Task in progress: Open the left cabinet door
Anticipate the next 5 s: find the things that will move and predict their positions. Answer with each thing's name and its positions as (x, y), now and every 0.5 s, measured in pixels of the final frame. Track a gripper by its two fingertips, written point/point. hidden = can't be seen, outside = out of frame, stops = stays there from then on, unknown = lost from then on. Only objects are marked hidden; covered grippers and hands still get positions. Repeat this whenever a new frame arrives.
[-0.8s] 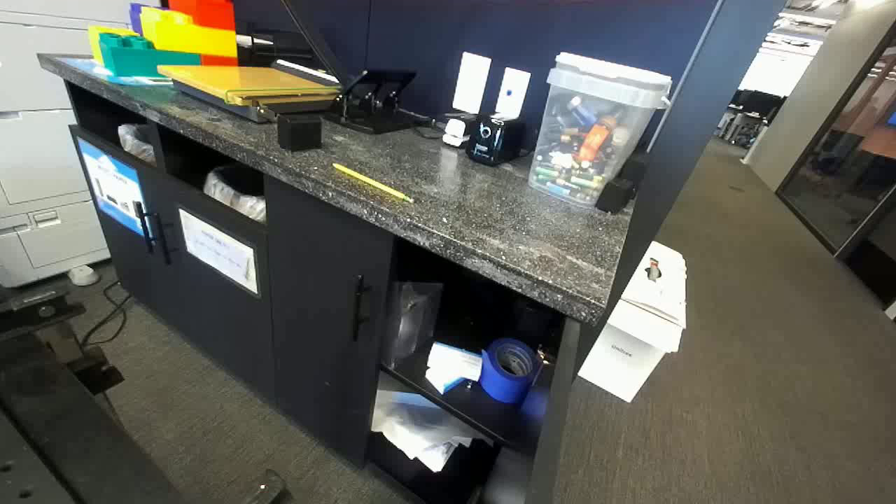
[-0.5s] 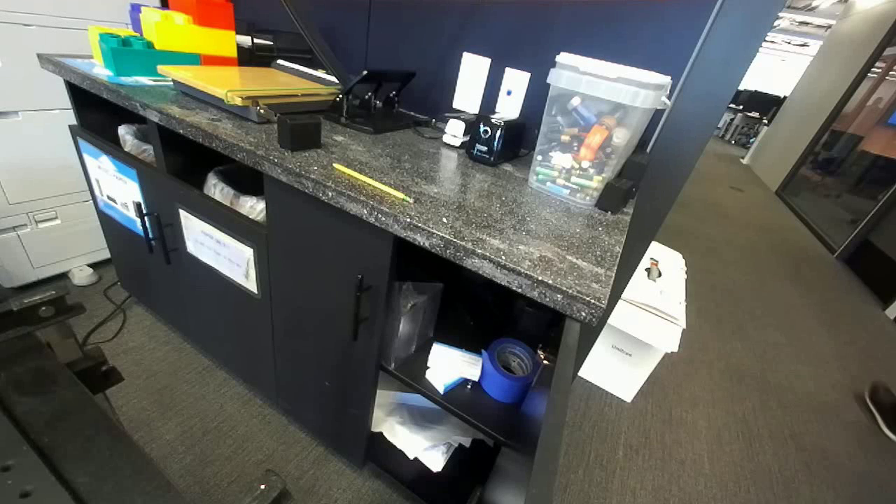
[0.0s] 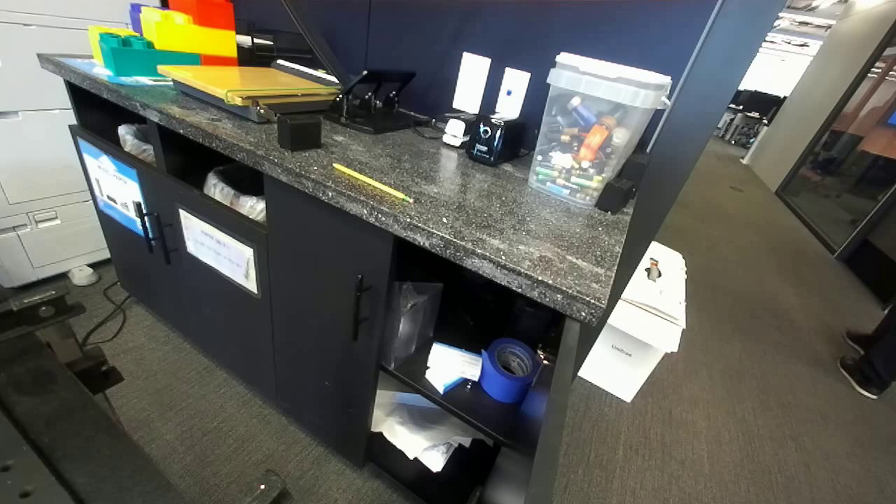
gripper: outside outside outside outside (277, 217)/(205, 176) (301, 308)/(249, 268) (317, 316)/(279, 281) (329, 340)/(296, 308) (344, 330)/(313, 301) (361, 309)/(331, 281) (362, 296)/(333, 271)

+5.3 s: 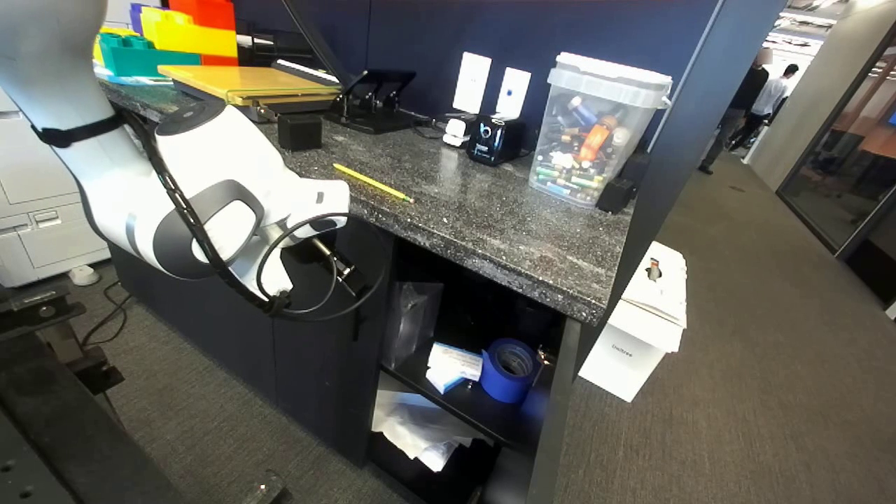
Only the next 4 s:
black cabinet door with bar handle: (325, 318) (325, 318) (325, 318) (323, 320) (312, 328) (299, 335) (295, 336) (291, 338) (288, 339)
gripper: (362, 290)/(341, 273) (370, 283)/(366, 279) (370, 283)/(366, 280) (365, 287)/(361, 283) (335, 299)/(331, 295) (303, 309)/(300, 305) (285, 313)/(283, 309) (260, 320)/(252, 309) (179, 320)/(156, 296)

